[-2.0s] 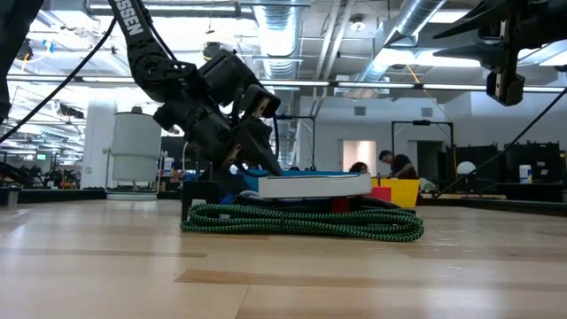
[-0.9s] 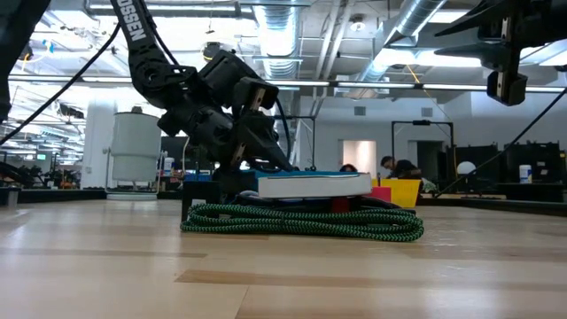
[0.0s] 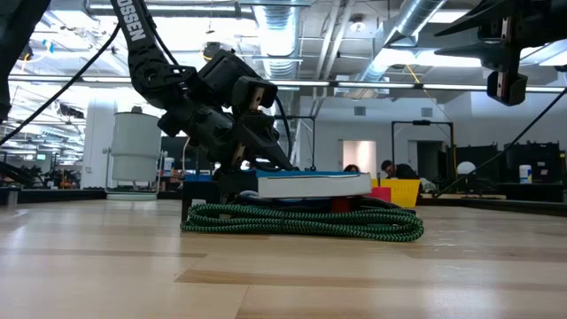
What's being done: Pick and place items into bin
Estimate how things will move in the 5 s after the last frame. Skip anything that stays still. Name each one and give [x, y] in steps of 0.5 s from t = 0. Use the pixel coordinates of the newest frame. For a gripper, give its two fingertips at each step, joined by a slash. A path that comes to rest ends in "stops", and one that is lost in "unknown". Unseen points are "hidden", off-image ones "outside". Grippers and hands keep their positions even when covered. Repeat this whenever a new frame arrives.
robot's left gripper: [282, 198]/[292, 173] [281, 201]/[291, 176] [280, 202]/[291, 177] [280, 202]/[290, 177] [279, 202]/[290, 177] [278, 202]/[289, 177] [276, 204]/[287, 179] [276, 205]/[287, 180] [277, 205]/[288, 181] [277, 206]/[289, 182] [272, 212]/[284, 190]
robot's right gripper: [434, 38]/[434, 53] [434, 38]/[434, 53] [434, 38]/[434, 53] [455, 32]/[453, 49] [468, 101]/[467, 117] [440, 122]/[440, 137] [414, 112]/[416, 129] [412, 142]/[415, 155] [419, 148]/[422, 161] stops

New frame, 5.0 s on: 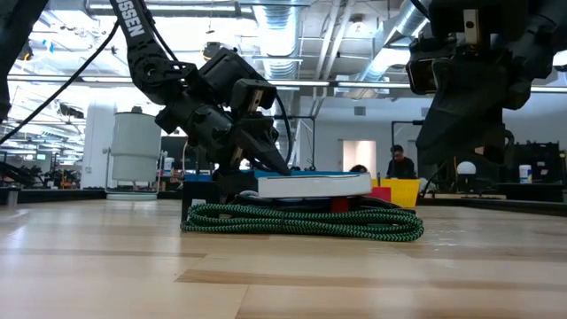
white cardboard box: [314, 185] [314, 185] [314, 185] [314, 185] [314, 185] [314, 185] [314, 185] [318, 184] [324, 182] [331, 181] [335, 178]
robot's left gripper: [272, 212]/[284, 190] [274, 211]/[286, 189] [275, 210]/[286, 188] [276, 209]/[287, 187] [284, 204]/[295, 181] [284, 204]/[295, 182] [291, 206]/[303, 184] [291, 205]/[301, 183] [292, 200]/[297, 189] [295, 195]/[295, 195] [295, 196]/[295, 195]
robot's right gripper: [422, 149]/[425, 162] [422, 149]/[425, 162] [394, 157]/[399, 168] [384, 172]/[388, 182] [384, 172]/[388, 182] [384, 171]/[389, 182] [384, 172]/[389, 182] [383, 171]/[388, 182] [381, 171]/[386, 181] [382, 170]/[386, 181] [388, 172]/[392, 182]

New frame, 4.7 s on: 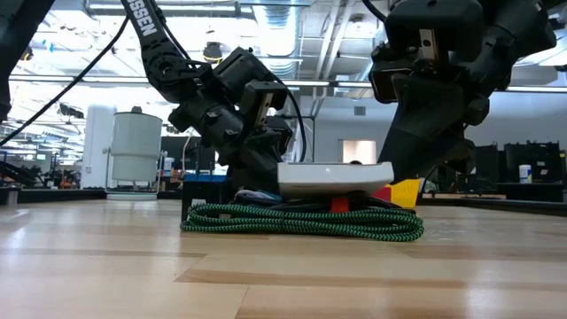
white cardboard box: [334, 180] [336, 177] [337, 175] [339, 174] [339, 174] [340, 173] [341, 172] [341, 172] [341, 172] [332, 176] [320, 181]
robot's right gripper: [385, 171]/[389, 182] [396, 164]/[399, 176] [428, 135]/[421, 143] [412, 150]/[409, 150] [466, 120]/[462, 125] [443, 96]/[460, 120] [395, 112]/[427, 148] [380, 127]/[417, 161] [378, 141]/[417, 177] [352, 138]/[387, 176] [352, 141]/[387, 178]

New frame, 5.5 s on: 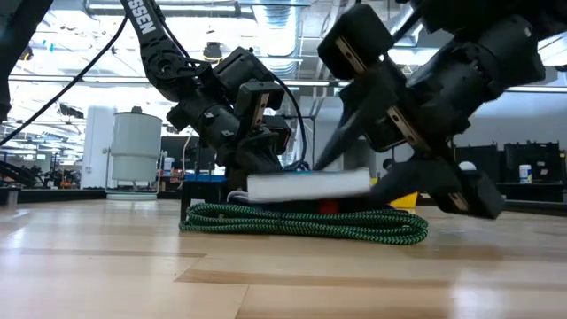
white cardboard box: [308, 186] [311, 154] [315, 122] [323, 95] [349, 93] [376, 92] [383, 137] [383, 156] [384, 167] [385, 173] [386, 175]
robot's left gripper: [288, 202]/[289, 202] [289, 202]/[289, 201] [288, 197]/[289, 196] [289, 170]/[289, 169] [293, 81]/[293, 80] [278, 2]/[278, 1] outside outside outside outside outside
robot's right gripper: [319, 175]/[348, 211] [322, 180]/[327, 187] [329, 158]/[334, 164] [330, 83]/[332, 89] [355, 60]/[357, 64] [386, 85]/[388, 87] [390, 140]/[391, 142] [392, 160]/[394, 162] [391, 160]/[395, 165] [389, 158]/[397, 167] [385, 152]/[395, 163]

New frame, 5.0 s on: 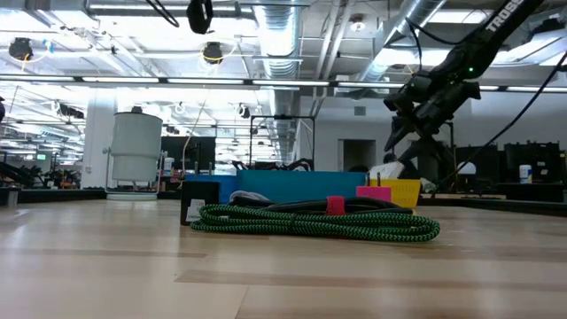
robot's left gripper: outside outside outside outside [238, 10]/[238, 9] [237, 9]/[237, 8] [237, 9]/[237, 8] [236, 13]/[236, 12] stops
robot's right gripper: [385, 152]/[395, 163] [380, 132]/[389, 143] [397, 67]/[408, 72] [402, 65]/[408, 82] [391, 53]/[392, 74] [389, 98]/[392, 107] [407, 155]/[413, 164] [401, 219]/[411, 226] [386, 229]/[397, 227] [389, 232]/[402, 231] [384, 230]/[398, 229]

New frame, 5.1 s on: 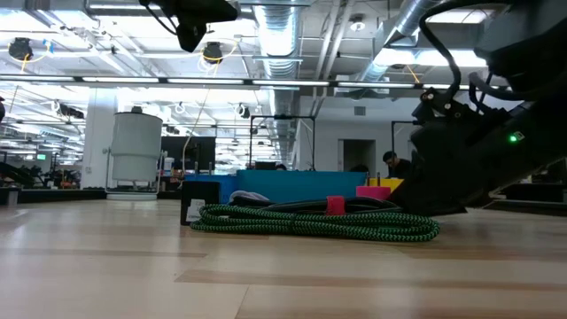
pink wall charger: [373, 199] [373, 199] [373, 199] [367, 199] [348, 179] [327, 153] [307, 124] [299, 82] [291, 39] [291, 38] [289, 33]
robot's left gripper: [234, 15]/[234, 14] [234, 15]/[234, 14] [235, 15]/[234, 14] [235, 15]/[234, 15] [235, 15]/[234, 15] [241, 41]/[241, 40] [264, 39]/[263, 32] [276, 2]/outside [293, 21]/[291, 11] [291, 28]/[288, 19] [292, 21]/[288, 12]
robot's right gripper: [383, 230]/[398, 228] [378, 228]/[392, 224] [372, 224]/[385, 222] [367, 218]/[378, 218] [352, 214]/[361, 213] [321, 189]/[331, 188] [303, 134]/[313, 135] [301, 84]/[310, 89] [285, 46]/[293, 54] [286, 42]/[294, 51] [286, 39]/[293, 48]

